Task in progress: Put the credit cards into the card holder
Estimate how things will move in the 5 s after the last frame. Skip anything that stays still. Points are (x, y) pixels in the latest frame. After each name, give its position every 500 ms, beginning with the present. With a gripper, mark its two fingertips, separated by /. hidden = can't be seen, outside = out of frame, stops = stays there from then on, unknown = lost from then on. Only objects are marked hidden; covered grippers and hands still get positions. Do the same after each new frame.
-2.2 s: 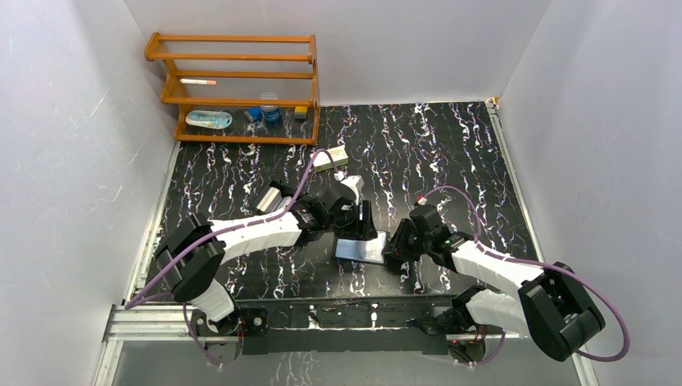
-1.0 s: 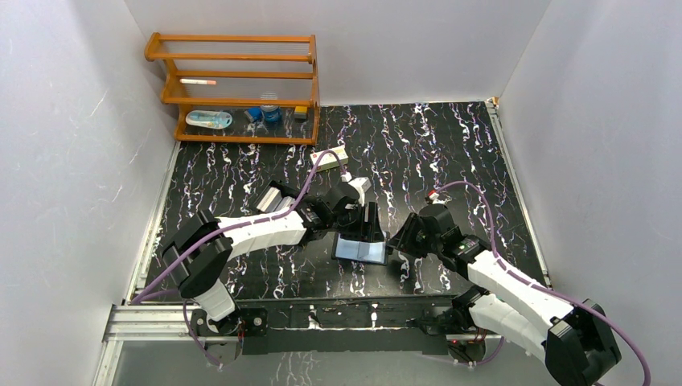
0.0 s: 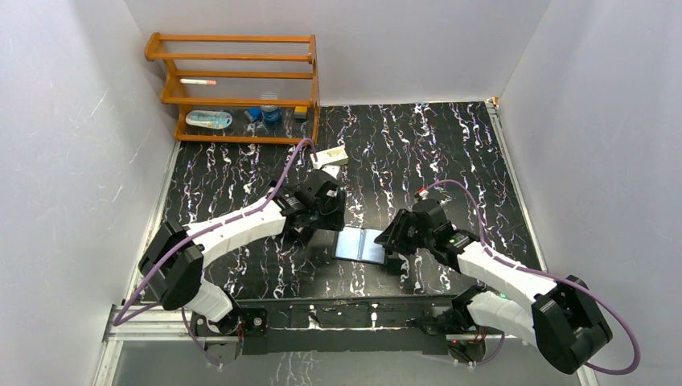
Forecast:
robot's left gripper: (326, 222)/(343, 225) (328, 228)/(345, 231) (328, 230)/(345, 233) (328, 230)/(345, 233) (295, 205)/(313, 208) (275, 200)/(290, 203) (279, 203)/(294, 206) (284, 204)/(294, 206) (288, 205)/(292, 206) (282, 203)/(284, 203) (279, 190)/(280, 190)
robot's right gripper: (376, 240)/(383, 244) (373, 241)/(381, 245) (372, 241)/(380, 246) (375, 242)/(383, 246) (375, 232)/(383, 236) (375, 226)/(383, 230) stops

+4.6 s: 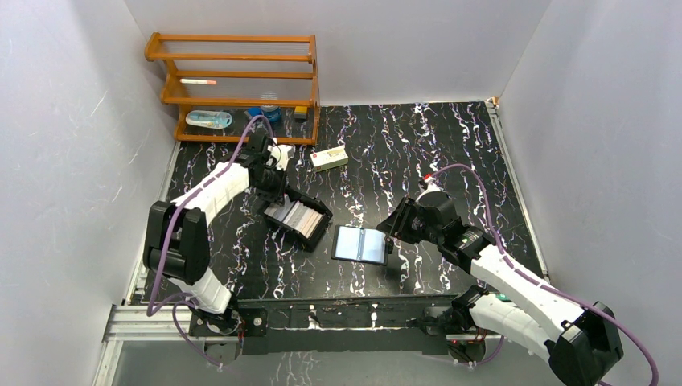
silver credit card: (285, 208) (292, 201) (300, 194) (325, 212) (345, 229) (349, 237) (353, 238) stops
robot's left gripper: (282, 204)/(284, 204) (279, 192)/(280, 193) (297, 186)/(298, 186) (325, 209)/(326, 209) (342, 223)/(343, 223) (347, 228)/(348, 228) (348, 231)/(350, 230) (350, 232)/(351, 231) stops
robot's right gripper: (378, 226)/(386, 229) (378, 226)/(386, 230) (379, 229)/(387, 233) (383, 236)/(390, 239) (382, 245)/(389, 249) stops

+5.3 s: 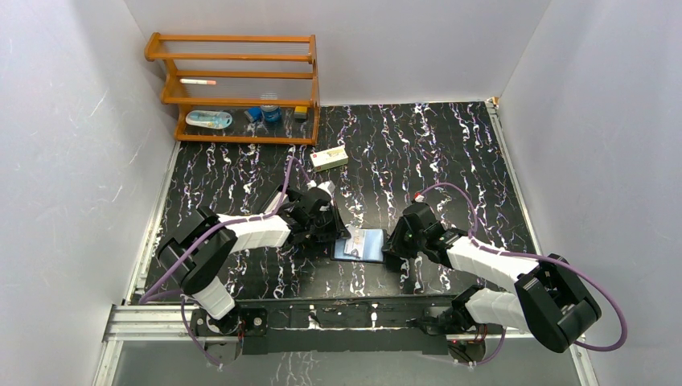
silver credit card: (356, 242) (356, 242) (358, 243) (363, 244) (365, 245) (368, 245) stops
robot's left gripper: (348, 235)/(350, 235) (348, 234)/(350, 234) (352, 236)/(353, 236) (352, 240)/(358, 240) (354, 244)/(363, 243) (360, 246)/(371, 246) (358, 246)/(371, 246) (362, 246)/(375, 247) (360, 244)/(374, 247) (340, 243)/(362, 248) (325, 248)/(351, 252)
robot's right gripper: (383, 248)/(386, 249) (383, 248)/(386, 249) (383, 248)/(386, 249) (383, 248)/(387, 250) (384, 250)/(387, 251) (383, 250)/(385, 251) (385, 251)/(387, 252) (385, 251)/(387, 252) (385, 251)/(389, 252) (384, 233)/(393, 236) (388, 233)/(395, 234)

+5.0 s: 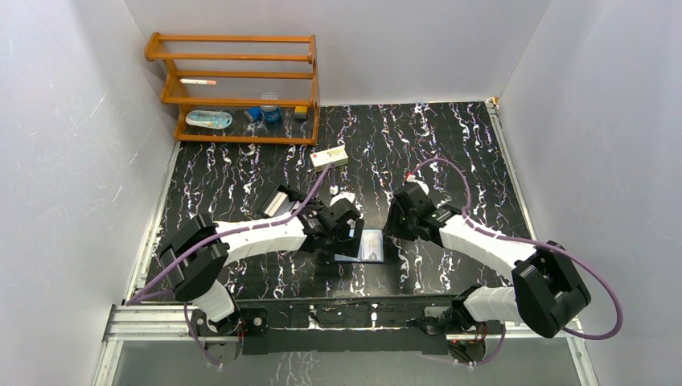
black card holder with blue sleeves: (360, 245) (361, 245) (361, 244) (363, 244) (366, 244) (374, 242) (375, 243) (378, 244) stops
robot's left gripper: (329, 245)/(355, 250) (326, 250)/(352, 252) (332, 250)/(358, 251) (331, 249)/(357, 250) (345, 247)/(370, 247) (366, 239)/(388, 237) (368, 239)/(385, 239) (371, 239)/(383, 240) (364, 245)/(373, 246) (355, 246)/(369, 249) (362, 242)/(377, 245)
robot's right gripper: (384, 231)/(394, 233) (393, 234)/(394, 234) (380, 231)/(392, 234) (381, 238)/(393, 240) (381, 238)/(391, 240) (380, 237)/(389, 240) (390, 241)/(395, 242) (396, 240)/(396, 240) (396, 232)/(397, 232) (391, 234)/(401, 239) (405, 233)/(413, 239)

